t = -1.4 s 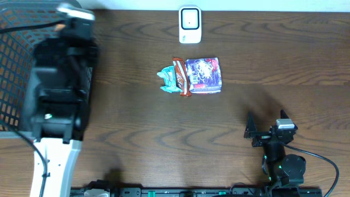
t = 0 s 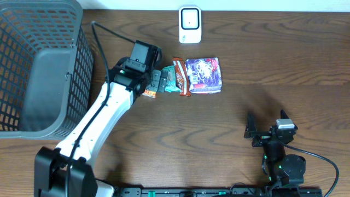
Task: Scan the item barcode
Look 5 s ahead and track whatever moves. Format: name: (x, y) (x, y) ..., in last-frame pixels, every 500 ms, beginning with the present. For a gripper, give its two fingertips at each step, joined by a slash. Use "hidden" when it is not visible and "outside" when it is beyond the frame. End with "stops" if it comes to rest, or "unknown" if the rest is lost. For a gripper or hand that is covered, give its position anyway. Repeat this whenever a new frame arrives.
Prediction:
robot's left gripper: (135, 73)/(161, 79) (129, 91)/(155, 94) stops
robot's right gripper: (249, 113)/(279, 111) (249, 113)/(279, 111) (248, 110)/(278, 105) (241, 135)/(261, 110) (232, 111)/(254, 92) (221, 90)/(238, 78) (220, 86)/(236, 79) (224, 78)/(244, 79) (222, 69)/(242, 72) (241, 71)/(265, 75) (231, 66)/(250, 69)

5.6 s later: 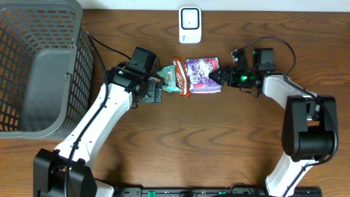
purple and pink square packet: (204, 76) (230, 68) (255, 60) (242, 62) (218, 73) (214, 77) (214, 76) (203, 53) (184, 15) (220, 20) (296, 45)
robot's right gripper: (210, 76)/(222, 78) (215, 78)/(216, 78) (265, 65)/(265, 65) (234, 72)/(239, 71) (190, 77)/(209, 72) (218, 58)/(240, 52) (216, 77)/(224, 76) (219, 46)/(220, 46) (190, 15)/(190, 15) (233, 27)/(233, 27) (301, 44)/(303, 54)

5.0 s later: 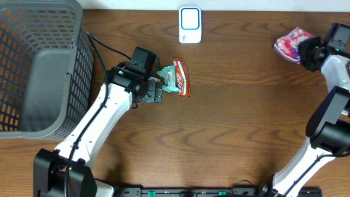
red-orange candy bar: (182, 77) (182, 77) (182, 77) (189, 77) (197, 78) (205, 79) (225, 86) (226, 87) (226, 87) (228, 87) (225, 81)
robot's right gripper: (301, 44)/(303, 54) (280, 7)/(284, 22) (197, 55)/(209, 62) (181, 75)/(192, 74) (180, 82)/(188, 81) (201, 88)/(201, 88) (215, 79)/(229, 76) (215, 86)/(232, 82) (218, 85)/(231, 82) (225, 83)/(234, 82) (224, 83)/(224, 83)

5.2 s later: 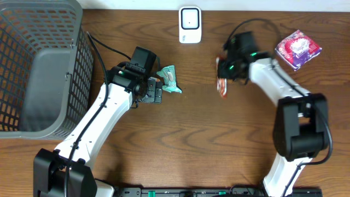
red-orange candy bar: (221, 77) (223, 79) (229, 88) (231, 91) (228, 87) (222, 69) (211, 20) (197, 13) (224, 22) (303, 43) (312, 65)
robot's right gripper: (219, 72)/(219, 72) (220, 73)/(220, 73) (237, 86)/(240, 90) (234, 76)/(251, 83) (226, 91)/(240, 95) (219, 69)/(219, 69) (206, 16)/(206, 16) (192, 13)/(192, 13) (226, 28)/(226, 28) (314, 44)/(314, 44) (312, 70)/(312, 70)

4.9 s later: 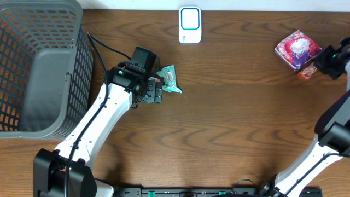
purple and pink square packet: (298, 50) (291, 42) (289, 39) stops
red-orange candy bar: (316, 66) (297, 61) (290, 62) stops
teal snack packet: (170, 79) (170, 79) (170, 79) (170, 79) (170, 79) (171, 79) (194, 75) (210, 73) (213, 74) stops
robot's right gripper: (316, 65)/(316, 65) (301, 63)/(301, 63) (300, 46)/(304, 57) (250, 32)/(266, 45) (169, 67)/(183, 69) (171, 82)/(174, 82) (194, 77)/(194, 77) (210, 76)/(219, 75) (206, 77)/(221, 74) (212, 73)/(223, 70) (215, 80)/(225, 78)

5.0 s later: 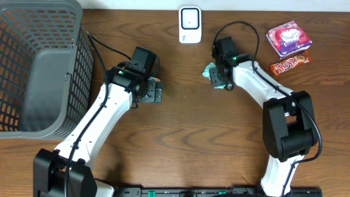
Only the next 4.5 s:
teal snack packet: (214, 76) (212, 60) (192, 7) (195, 16) (303, 58) (324, 89) stops
robot's right gripper: (215, 80)/(225, 78) (214, 65)/(214, 65) (195, 11)/(196, 11) (197, 24)/(198, 24) (304, 56)/(304, 56) (302, 67)/(322, 80) (302, 40)/(324, 60) (293, 47)/(315, 67) stops

